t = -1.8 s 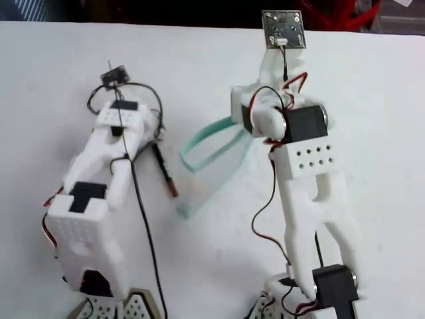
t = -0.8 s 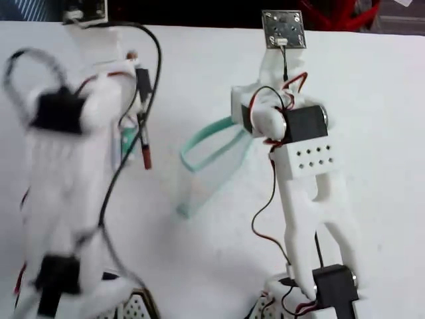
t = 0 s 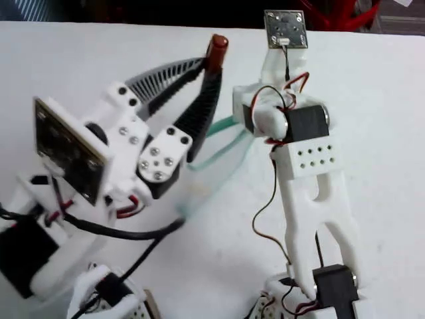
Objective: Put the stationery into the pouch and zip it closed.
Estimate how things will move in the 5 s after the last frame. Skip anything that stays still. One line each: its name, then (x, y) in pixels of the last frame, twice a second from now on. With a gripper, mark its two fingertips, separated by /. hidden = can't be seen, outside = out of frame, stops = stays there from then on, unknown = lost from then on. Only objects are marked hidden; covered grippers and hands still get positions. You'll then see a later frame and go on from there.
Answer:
black marker with red ends: (205, 106) (210, 140) (216, 146) hidden hidden hidden hidden hidden hidden hidden hidden
green and white glue stick: hidden (128, 140) (128, 140) (128, 140) (128, 140) (128, 140) (130, 139) (131, 119) (138, 103) (163, 99) (191, 98)
left gripper: (207, 60)/(222, 67) (214, 110)/(226, 116) (209, 126)/(238, 144) (119, 111)/(156, 117) (104, 116)/(138, 118) (112, 122)/(139, 123) (120, 123)/(138, 123) (122, 103)/(139, 103) (127, 82)/(148, 83) (152, 77)/(175, 80) (181, 76)/(207, 80)

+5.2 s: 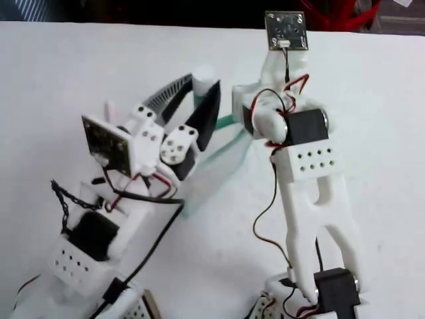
green and white glue stick: (203, 97) (205, 112) (205, 112) (207, 112) (214, 118) (218, 123) hidden hidden hidden hidden hidden
left gripper: (193, 75)/(220, 80) (195, 92)/(223, 98) (195, 91)/(223, 97) (196, 92)/(224, 98) (205, 98)/(231, 105) (202, 108)/(232, 118) (154, 109)/(192, 118) (100, 104)/(134, 104) (97, 114)/(124, 112) (100, 120)/(119, 118) (105, 118)/(114, 118)

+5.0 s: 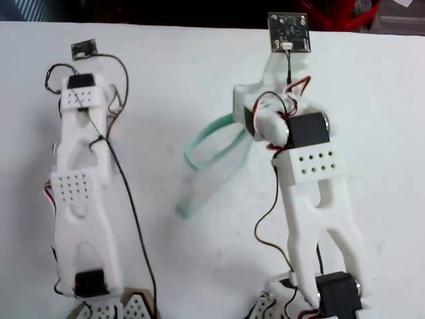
pastel pink and lilac pen: (111, 136) (112, 128) (111, 123) (124, 118) (150, 108) (187, 101) (209, 109) (214, 118) (215, 112) hidden hidden
left gripper: (105, 118)/(114, 118) (104, 106)/(113, 105) (106, 89)/(116, 88) (122, 74)/(138, 76) (149, 60)/(171, 64) (187, 50)/(207, 54) (212, 60)/(229, 65) (217, 69)/(236, 76) (216, 65)/(233, 71) (197, 94)/(229, 106) (172, 133)/(208, 146)

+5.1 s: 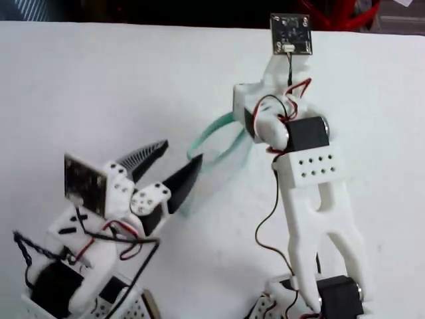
clear pouch with teal zipper: (220, 157) (216, 154) (215, 151) (214, 150) (214, 150) (214, 150) (214, 148) (213, 145) stops
left gripper: (167, 140)/(203, 154) (149, 119)/(188, 130) (146, 118)/(181, 125) stops
right gripper: (260, 114)/(266, 112) (260, 118)/(269, 116) (232, 91)/(280, 85) (236, 76)/(310, 62) (302, 128)/(359, 101) (258, 135)/(310, 116) (255, 124)/(299, 106) (259, 120)/(299, 110) (271, 112)/(295, 106) (279, 113)/(298, 108) (269, 129)/(310, 119)

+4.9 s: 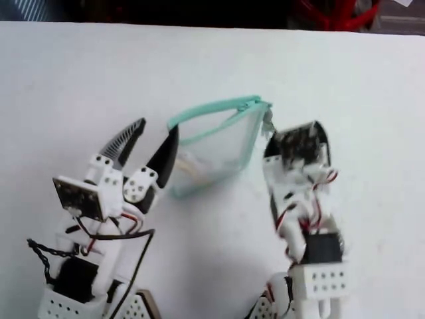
clear pouch with teal zipper: (213, 143) (213, 142) (211, 140) (209, 137) (207, 135) (203, 133) (198, 131) (197, 130) (198, 132) (199, 136) (198, 139)
left gripper: (145, 118)/(179, 124) (145, 118)/(178, 124) (144, 118)/(178, 124) (143, 118)/(177, 124) (143, 118)/(177, 123) (143, 118)/(177, 123) (144, 118)/(178, 124) (145, 118)/(178, 124) (149, 120)/(171, 122) (148, 131)/(170, 134) (149, 138)/(164, 140)
right gripper: (276, 130)/(317, 121) (258, 124)/(295, 111) (257, 115)/(297, 102) (254, 106)/(301, 91) (246, 103)/(295, 84) (229, 116)/(274, 92) (223, 102)/(270, 80) (220, 104)/(233, 93) (280, 102)/(287, 100) (309, 95)/(328, 94) (287, 91)/(305, 91)

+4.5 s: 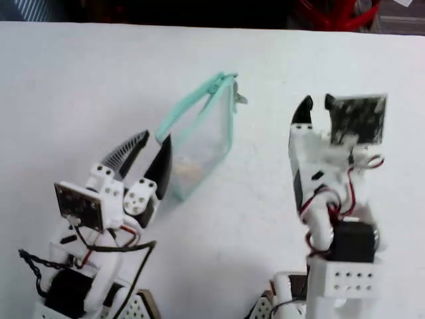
clear pouch with teal zipper: (199, 136) (198, 139) (196, 142) (194, 146) (190, 152) (189, 153) (188, 153) (189, 153) (188, 154) (187, 153) (202, 161)
left gripper: (148, 131)/(170, 134) (149, 138)/(164, 140) (150, 146)/(158, 146) (147, 157)/(151, 156) (140, 171)/(144, 170) (137, 171)/(141, 169) (135, 170)/(139, 168) (140, 170)/(144, 169) (146, 170)/(150, 169) (147, 167)/(158, 172) (149, 165)/(189, 190)
right gripper: (309, 95)/(328, 94) (287, 91)/(305, 91) (264, 87)/(283, 89) (245, 88)/(263, 90) (232, 94)/(248, 96) (221, 97)/(235, 99) (210, 100)/(222, 102) (205, 106)/(214, 107) (207, 109)/(213, 110) (211, 108)/(217, 108) (218, 101)/(229, 103)

